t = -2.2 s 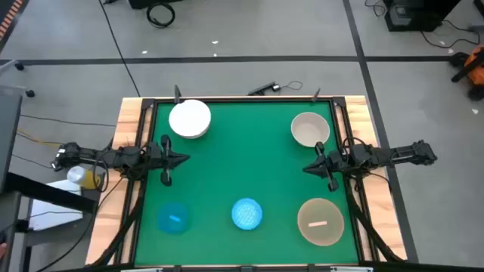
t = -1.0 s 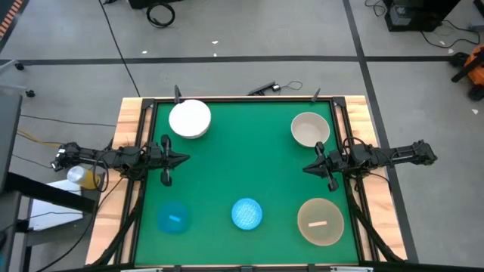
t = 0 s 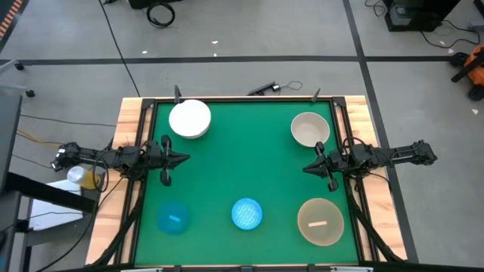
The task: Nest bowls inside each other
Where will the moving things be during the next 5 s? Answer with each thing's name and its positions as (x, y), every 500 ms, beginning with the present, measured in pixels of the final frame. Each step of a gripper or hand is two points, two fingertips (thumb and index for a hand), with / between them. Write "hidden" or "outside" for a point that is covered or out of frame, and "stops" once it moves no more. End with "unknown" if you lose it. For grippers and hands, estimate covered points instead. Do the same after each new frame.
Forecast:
translucent pink bowl: (321, 221) (321, 221) (321, 221) (321, 221) (321, 221) (321, 221) (321, 221) (315, 217) (289, 198) (262, 178) (235, 143)
robot's left gripper: (189, 157)/(189, 157) (185, 145)/(185, 145) (184, 138)/(184, 138) (188, 143)/(188, 143) (187, 144)/(187, 145) (196, 143)/(198, 151) (200, 149)/(202, 156) (207, 158)/(209, 164) (207, 158)/(209, 164) (194, 144)/(197, 150) (202, 123)/(207, 129)
robot's right gripper: (304, 171)/(303, 170) (301, 157)/(301, 155) (305, 144)/(305, 143) (311, 126)/(311, 127) (289, 137)/(289, 137) (283, 189)/(283, 189) (316, 193)/(318, 188) (312, 204)/(314, 190) (310, 208)/(312, 201) (274, 171)/(274, 171) (249, 128)/(250, 128)

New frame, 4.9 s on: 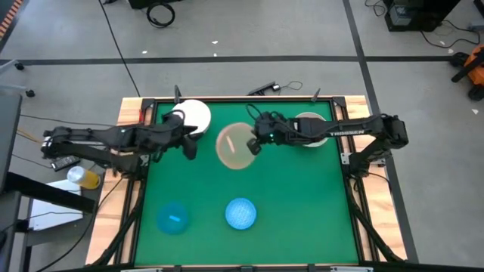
translucent pink bowl: (237, 146) (228, 134) (220, 128) (200, 118) (192, 115) stops
beige bowl: (310, 129) (310, 129) (310, 129) (310, 129) (310, 129) (310, 129) (310, 129) (310, 129) (298, 126) (266, 116) (226, 104)
robot's left gripper: (198, 127)/(203, 133) (208, 120)/(217, 131) (206, 116)/(212, 121) (183, 103)/(184, 104) (177, 105)/(178, 106) (171, 104)/(182, 108) (169, 105)/(181, 109) (174, 112)/(185, 116) (169, 93)/(181, 98) (168, 111)/(179, 115) (170, 114)/(181, 118)
robot's right gripper: (252, 132)/(252, 132) (245, 121)/(245, 121) (238, 116)/(238, 115) (229, 112)/(235, 108) (243, 111)/(249, 108) (265, 119)/(271, 115) (282, 125)/(288, 121) (289, 134)/(295, 130) (282, 135)/(283, 134) (252, 125)/(252, 125) (228, 118)/(228, 118)

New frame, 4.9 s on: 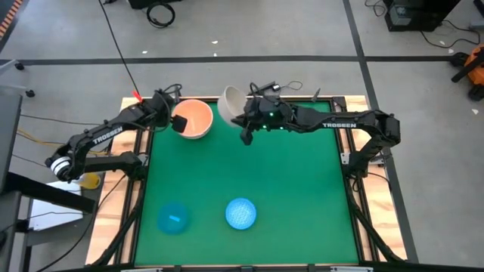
beige bowl: (233, 106) (200, 99) (191, 114) stops
light blue patterned bowl: (240, 214) (240, 214) (240, 214) (240, 214) (240, 214) (240, 214) (240, 215) (241, 212) (239, 198) (225, 167) (208, 135)
robot's left gripper: (169, 115)/(180, 120) (167, 92)/(179, 96) (164, 88)/(176, 93) (159, 103)/(171, 108) (160, 138)/(169, 145) (190, 160)/(194, 171) (201, 161)/(204, 172) (200, 156)/(204, 166) (200, 147)/(206, 154) (184, 137)/(192, 142) (172, 131)/(182, 136)
robot's right gripper: (232, 119)/(232, 119) (198, 116)/(198, 116) (188, 129)/(189, 128) (198, 123)/(202, 115) (215, 158)/(219, 150) (238, 187)/(241, 179) (245, 208)/(247, 200) (243, 203)/(245, 196) (242, 190)/(242, 189) (229, 157)/(229, 157) (205, 123)/(206, 122)

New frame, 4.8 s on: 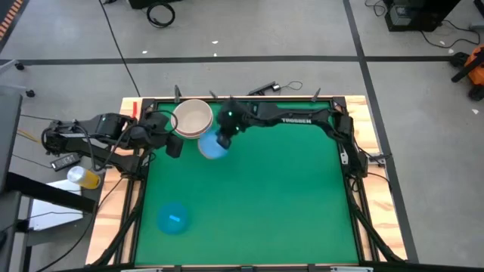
light blue patterned bowl: (213, 144) (201, 122) (194, 112) stops
translucent blue bowl: (174, 218) (174, 218) (174, 218) (174, 218) (174, 218) (174, 217) (173, 214) (194, 183) (203, 161) (203, 144) (199, 128)
robot's left gripper: (173, 133)/(183, 138) (170, 128)/(180, 132) (170, 125)/(180, 129) (170, 126)/(180, 130) (170, 155)/(176, 164) (169, 192)/(172, 201) (173, 200)/(175, 204) (190, 175)/(190, 175) (199, 149)/(199, 149) (197, 138)/(199, 140) (167, 111)/(177, 117)
robot's right gripper: (216, 136)/(216, 136) (204, 103)/(205, 103) (198, 107)/(199, 106) (197, 108)/(202, 104) (201, 107)/(207, 102) (214, 131)/(220, 124) (215, 142)/(221, 135) (212, 153)/(217, 145) (210, 152)/(214, 143) (214, 136)/(214, 135) (203, 105)/(203, 105)

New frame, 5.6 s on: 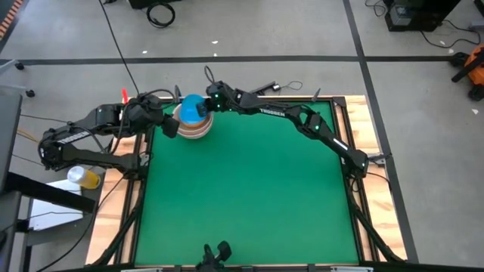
robot's left gripper: (163, 109)/(173, 115) (164, 111)/(174, 116) (174, 120)/(183, 126) (201, 153)/(202, 160) (207, 163)/(207, 168) (194, 156)/(194, 159) (193, 156)/(193, 159) (187, 148)/(187, 151) (187, 152)/(187, 154) stops
robot's right gripper: (202, 103)/(202, 103) (200, 112)/(206, 110) (210, 109)/(217, 104) (236, 137)/(241, 129) (272, 167)/(272, 161) (304, 147)/(304, 145) (302, 151)/(302, 151) (306, 149)/(306, 149) stops

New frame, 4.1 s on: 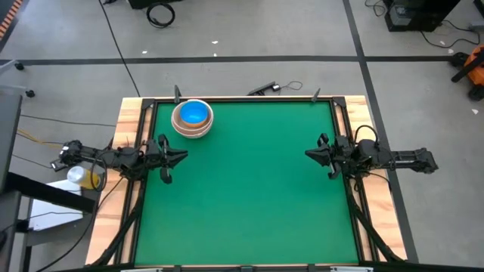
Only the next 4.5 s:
human hand: outside outside outside outside outside outside outside (1, 256)/(5, 260) (2, 241)/(8, 245) (1, 242)/(8, 246)

